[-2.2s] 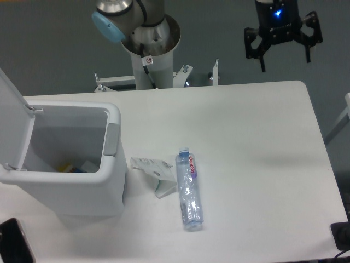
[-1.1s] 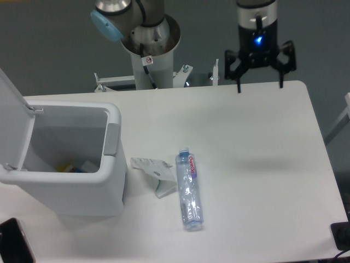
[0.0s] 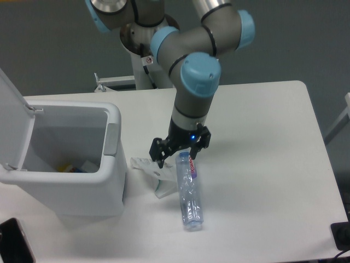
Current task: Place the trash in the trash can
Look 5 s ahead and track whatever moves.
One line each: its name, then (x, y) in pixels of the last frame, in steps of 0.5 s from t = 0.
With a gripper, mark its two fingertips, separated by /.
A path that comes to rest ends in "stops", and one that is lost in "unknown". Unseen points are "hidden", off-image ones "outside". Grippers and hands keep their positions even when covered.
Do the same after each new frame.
white crumpled wrapper: (157, 175) (157, 175) (157, 175) (157, 175) (157, 173) (158, 168) (166, 162) (183, 160) (171, 153) (139, 155) (108, 157)
gripper: (190, 157)/(161, 166) (179, 167)/(150, 175) (177, 171)/(151, 183) (174, 172)/(148, 184) (168, 174)/(154, 182) (161, 177)/(160, 177) (167, 174)/(167, 174) (207, 165)/(207, 165) (186, 157)/(186, 157) (113, 147)/(113, 147) (74, 151)/(68, 149)

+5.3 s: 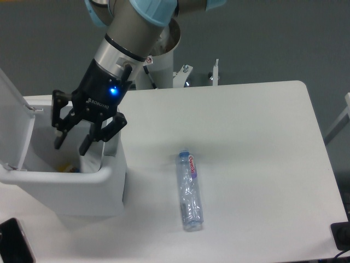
white crumpled wrapper: (90, 158) (83, 163) stops
gripper: (92, 150)/(48, 138) (118, 149)/(73, 136) (248, 128)/(216, 126) (283, 129)/(248, 136) (255, 178)/(221, 188) (213, 211)/(181, 215) (201, 212)/(171, 210) (204, 215)/(174, 214) (206, 214)/(179, 213) (203, 214)/(182, 213) (204, 214)/(183, 213)

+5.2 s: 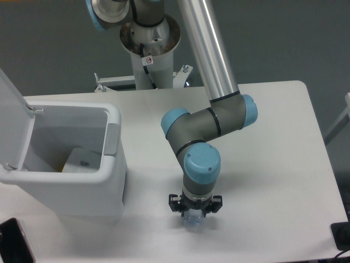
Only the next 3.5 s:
clear plastic bottle: (192, 189) (198, 187) (214, 186) (210, 174) (124, 145) (61, 148) (61, 159) (78, 164)
gripper: (203, 214)/(183, 213) (207, 213)/(186, 212) (225, 207)/(200, 206) (244, 200)/(212, 202) (166, 164)/(126, 160) (48, 170)/(11, 159) (46, 181)/(8, 168) (83, 167)/(31, 152)

